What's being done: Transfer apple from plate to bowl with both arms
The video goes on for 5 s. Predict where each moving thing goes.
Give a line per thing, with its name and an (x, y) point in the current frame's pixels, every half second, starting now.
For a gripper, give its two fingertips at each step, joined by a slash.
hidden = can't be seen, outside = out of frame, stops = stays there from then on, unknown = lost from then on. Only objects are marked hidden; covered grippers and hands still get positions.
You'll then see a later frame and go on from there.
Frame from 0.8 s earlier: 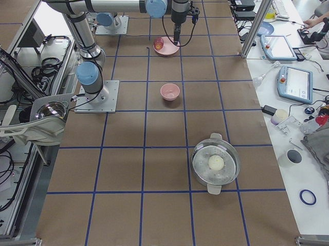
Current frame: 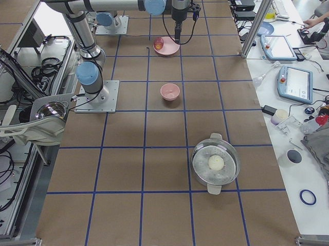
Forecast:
red apple: (159, 44) (159, 44) (159, 44) (159, 44) hidden hidden (161, 40) (165, 34) (171, 24) (172, 21) (172, 20)
pink bowl: (170, 92) (170, 92) (170, 92) (170, 92) (170, 92) (170, 92) (170, 92) (170, 92) (170, 92) (172, 88) (176, 74)
left gripper: outside outside (161, 27)/(161, 22) (159, 36)/(159, 31) (158, 42)/(158, 37) (158, 46)/(158, 40) (161, 44)/(161, 40) (166, 37)/(166, 33) (173, 28)/(173, 23) (174, 25)/(174, 20) (174, 24)/(174, 19)
right gripper: (177, 43)/(177, 38) (177, 44)/(177, 38) (177, 44)/(177, 39) (178, 48)/(178, 42) (180, 61)/(180, 55) (181, 79)/(181, 72) (178, 94)/(178, 88) (174, 100)/(174, 96) (172, 100)/(172, 98) (174, 98)/(174, 95) (178, 84)/(178, 82)

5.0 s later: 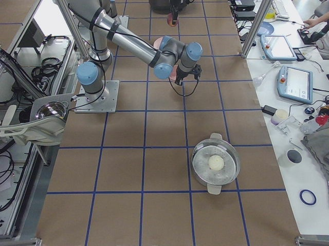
red apple: (172, 20) (171, 22) (171, 25) (170, 26) hidden hidden hidden hidden (173, 65) stops
pink bowl: (176, 73) (174, 70) (172, 67) stops
left gripper: (174, 24)/(174, 19) (174, 26)/(173, 21) (173, 28)/(173, 24) (172, 34)/(172, 30) (172, 44)/(172, 39) (171, 53)/(171, 49) (172, 55)/(172, 50) (174, 57)/(173, 51) (175, 58)/(174, 52) outside outside
right gripper: (178, 84)/(178, 81) (176, 79)/(176, 77) (173, 74)/(173, 72) (174, 73)/(174, 70) (179, 76)/(179, 71) (183, 78)/(183, 72) (184, 76)/(184, 70) (185, 74)/(185, 68) (186, 71)/(186, 65) (182, 60)/(182, 54) (178, 47)/(178, 42)

